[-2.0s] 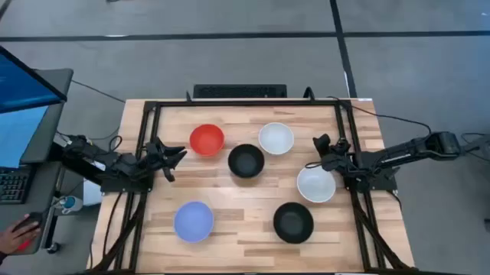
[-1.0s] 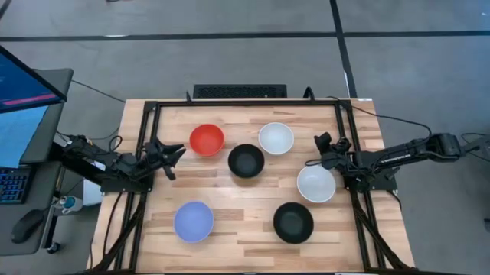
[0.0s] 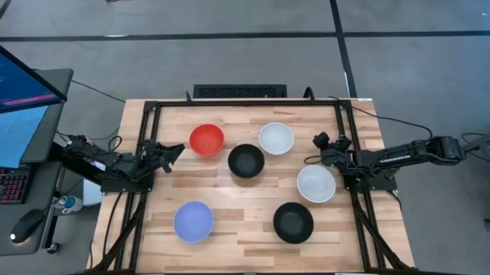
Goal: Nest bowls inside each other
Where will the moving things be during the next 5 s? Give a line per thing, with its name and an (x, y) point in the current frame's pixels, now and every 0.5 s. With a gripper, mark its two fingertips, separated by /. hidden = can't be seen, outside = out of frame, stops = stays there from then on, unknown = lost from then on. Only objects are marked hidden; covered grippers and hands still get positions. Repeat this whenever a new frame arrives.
white bowl: (276, 138) (276, 138) (276, 138) (276, 138) (276, 138) (276, 137) (275, 131) (275, 131) (276, 129) (274, 126) hidden
robot's left gripper: (184, 145)/(185, 146) (181, 141)/(182, 142) (185, 146)/(185, 148) (188, 155)/(189, 158) (183, 155)/(184, 158) (181, 150)/(183, 153) stops
robot's right gripper: (314, 137)/(316, 140) (301, 122)/(305, 121) (301, 131)/(308, 124) (283, 149)/(287, 138) (272, 154)/(279, 144) (281, 162)/(286, 153) (276, 153)/(281, 143) (276, 153)/(279, 143) (274, 154)/(278, 144) (277, 145)/(281, 136) (272, 147)/(273, 136)

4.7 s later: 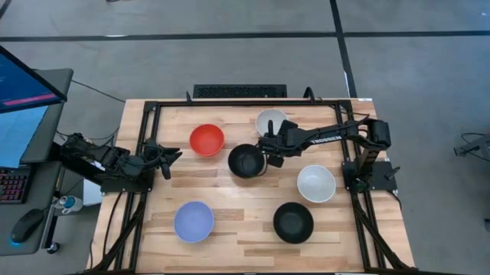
white bowl: (273, 125) hidden hidden hidden (273, 125) (273, 123) (275, 121) (279, 120) (273, 118) (256, 142) (243, 160)
robot's right gripper: (277, 145)/(281, 135) (274, 142)/(275, 132) (275, 146)/(276, 135) (275, 140)/(277, 129) (273, 141)/(275, 131) (267, 139)/(269, 131) (271, 137)/(272, 134) (270, 136)/(270, 136) (265, 136)/(265, 135) (249, 165)/(250, 164) (244, 182)/(244, 181)

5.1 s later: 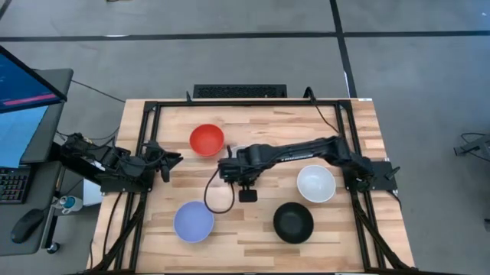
lavender bowl: (194, 222) (194, 222) (194, 222) (194, 222) (194, 222) (194, 222) (195, 225) (195, 225) (199, 224) (214, 195) (231, 159)
robot's left gripper: (182, 155)/(183, 158) (181, 154)/(183, 157) (182, 155)/(183, 158) (182, 157)/(184, 161) (183, 187)/(183, 190) (187, 195)/(188, 200) (190, 202)/(192, 208) (190, 206)/(192, 212) (197, 209)/(197, 209) (215, 170)/(215, 170) (231, 143)/(231, 143)
robot's right gripper: (243, 181)/(243, 180) (239, 181)/(239, 180) (236, 180)/(237, 171) (222, 196)/(224, 184) (233, 186)/(235, 174) (248, 169)/(250, 156) (261, 129)/(267, 116) (275, 114)/(282, 102) (276, 111)/(283, 99) (283, 97)/(291, 85) (291, 85)/(300, 74)

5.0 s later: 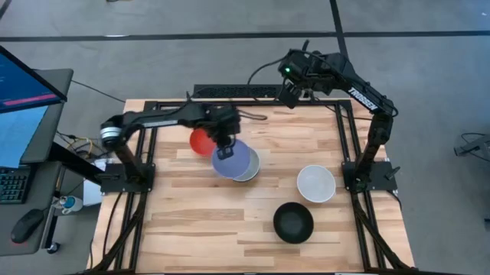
red bowl: (207, 140) (207, 140) (207, 140) (207, 140) (207, 140) (207, 140) (207, 140) (206, 140) (206, 140) (211, 140) (227, 157)
robot's left gripper: (231, 143)/(231, 143) (242, 149)/(242, 149) (239, 147)/(239, 147) (240, 150)/(241, 155) (233, 145)/(235, 152) (226, 121)/(229, 128) (210, 117)/(209, 125) (210, 122)/(208, 129) (208, 127)/(208, 127) (214, 116)/(214, 116) (231, 140)/(231, 140)

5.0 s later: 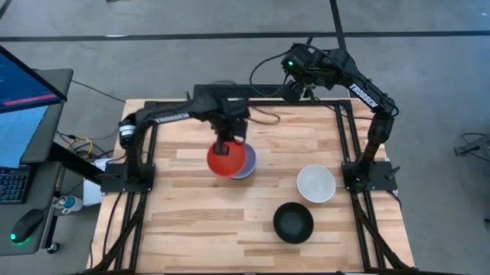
red bowl: (227, 157) (232, 161) (236, 162) stops
white bowl: (316, 183) (316, 183) (316, 183) (316, 183) (316, 183) (316, 183) (312, 180) (304, 174) (297, 169) (266, 164) (239, 161)
robot's left gripper: (231, 140)/(231, 140) (236, 145)/(236, 145) (239, 142)/(239, 145) (241, 136)/(241, 147) (238, 136)/(239, 147) (237, 139)/(238, 150) (236, 139)/(237, 150) (233, 139)/(234, 150) (228, 135)/(228, 147) (196, 141)/(199, 151) (184, 143)/(188, 153)
robot's right gripper: (292, 85)/(301, 75) (291, 91)/(300, 81) (308, 115)/(317, 105) (328, 152)/(337, 144) (324, 169)/(333, 161) (318, 176)/(327, 169) (321, 182)/(330, 176) (323, 179)/(324, 179) (310, 158)/(311, 158) (270, 139)/(270, 139) (248, 148)/(249, 147)

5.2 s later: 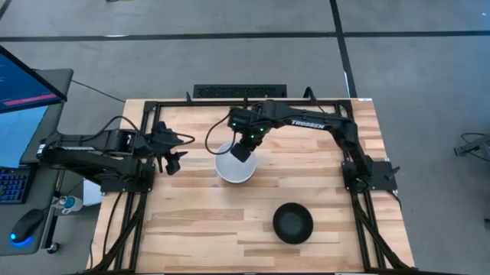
black bowl: (293, 223) (293, 223) (293, 223) (290, 226) (287, 229) (284, 231) (264, 195) (245, 165) (234, 159) (233, 163) (232, 167)
robot's right gripper: (246, 149)/(246, 148) (242, 144)/(246, 140) (287, 168)/(294, 159) (305, 206)/(312, 199) (300, 219)/(306, 212) (294, 218)/(297, 215) (287, 188)/(287, 188) (256, 152)/(256, 151) (244, 146)/(245, 146) (244, 146)/(244, 146) (239, 151)/(241, 148)

